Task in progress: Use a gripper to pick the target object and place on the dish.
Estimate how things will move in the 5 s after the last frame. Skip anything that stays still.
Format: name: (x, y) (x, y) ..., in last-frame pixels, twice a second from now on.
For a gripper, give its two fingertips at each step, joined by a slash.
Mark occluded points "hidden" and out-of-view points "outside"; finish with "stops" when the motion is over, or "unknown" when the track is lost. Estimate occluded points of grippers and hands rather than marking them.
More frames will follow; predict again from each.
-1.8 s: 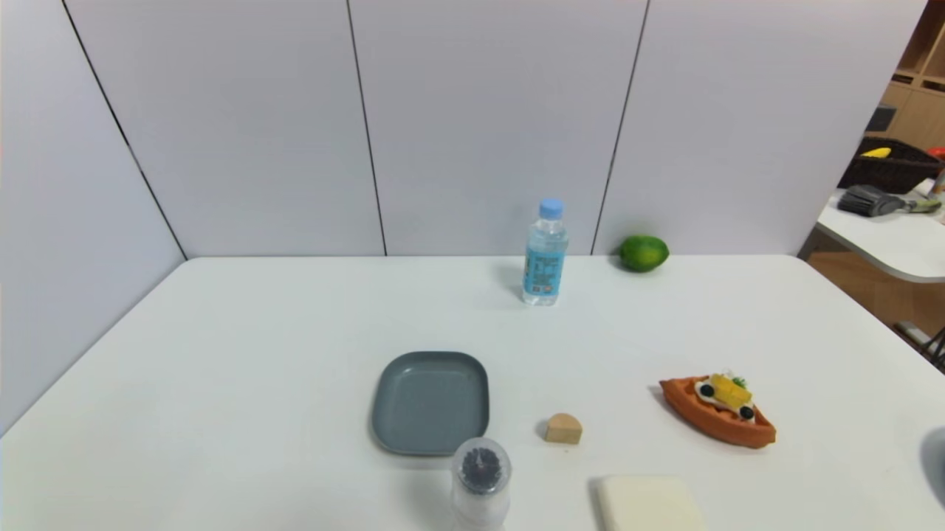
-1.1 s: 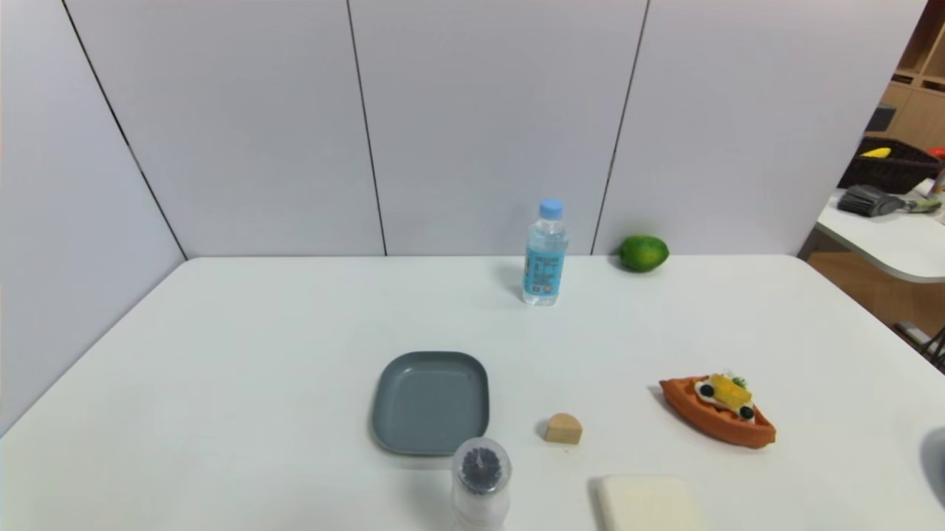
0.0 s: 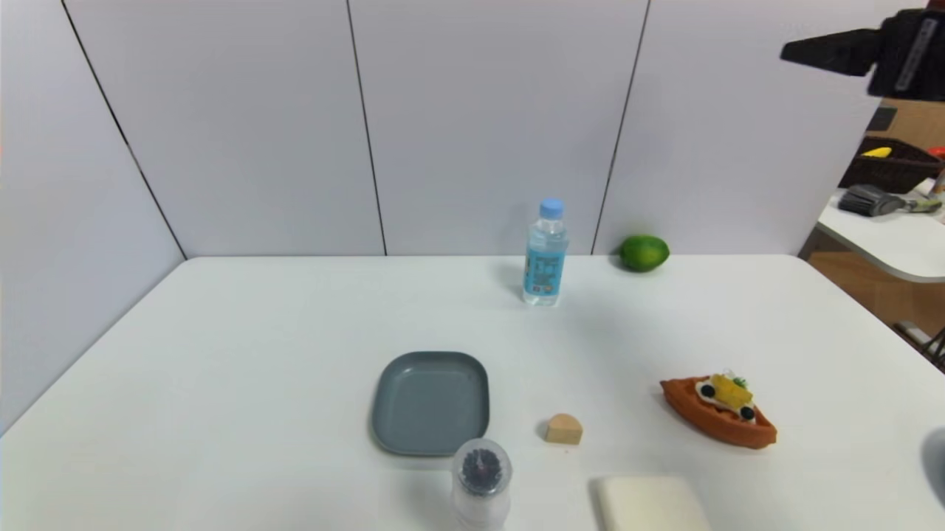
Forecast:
robot's right gripper: (773, 61)/(865, 62) (662, 174)/(730, 171) (644, 218)/(705, 225) (631, 227)/(688, 243) (631, 245)/(687, 264) (624, 246)/(677, 263) (614, 242)/(665, 258) stops

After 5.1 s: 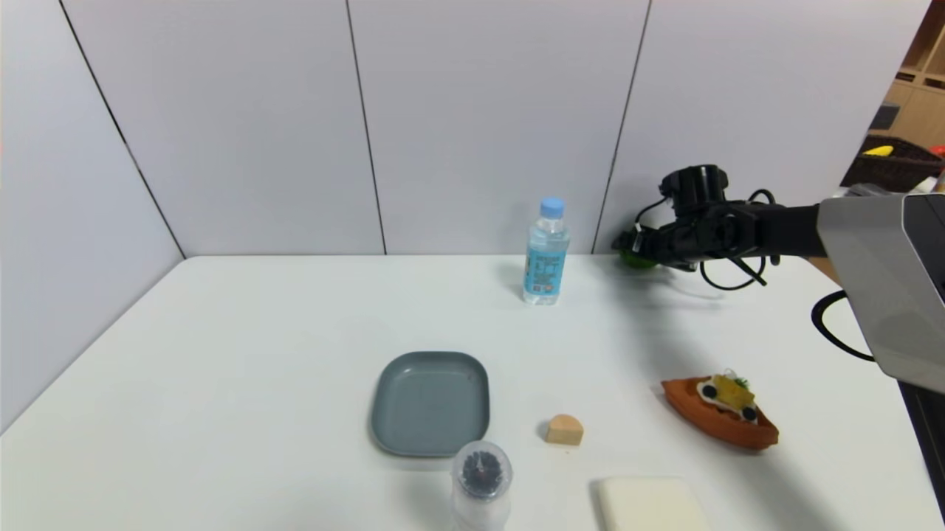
green lime: (642, 251) (642, 249) (642, 248) (642, 240) (658, 205) (662, 134) (599, 124) (539, 188) (479, 263) (432, 327) (416, 361)
robot's right gripper: (614, 249)/(663, 261) (618, 251)/(657, 261) (619, 253)/(651, 261) (620, 245)/(652, 252) (636, 213)/(672, 217) (629, 149)/(668, 146) (566, 140)/(605, 134) (510, 190)/(550, 178) (450, 288)/(491, 264) (403, 366)/(444, 334) (384, 398)/(422, 364)

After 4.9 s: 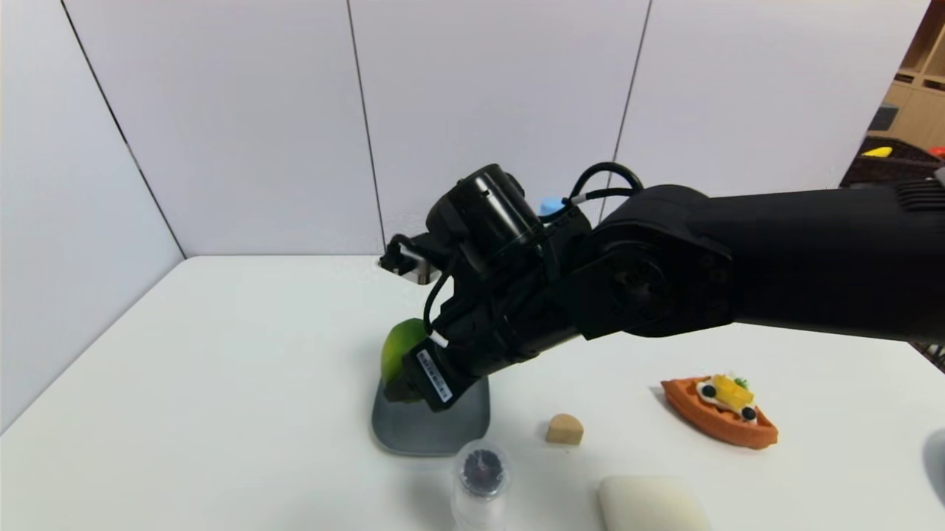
green lime: (413, 357) (422, 371) (415, 379) (407, 386) (403, 390) (403, 397) stops
robot's right gripper: (388, 395)/(427, 361) (396, 402)/(432, 372) (408, 404)/(443, 377) (410, 416)/(452, 381) (405, 423)/(455, 380) (398, 390)/(456, 344) (455, 245)/(520, 217) (617, 103)/(692, 93) (755, 33)/(854, 22) (923, 76)/outside outside

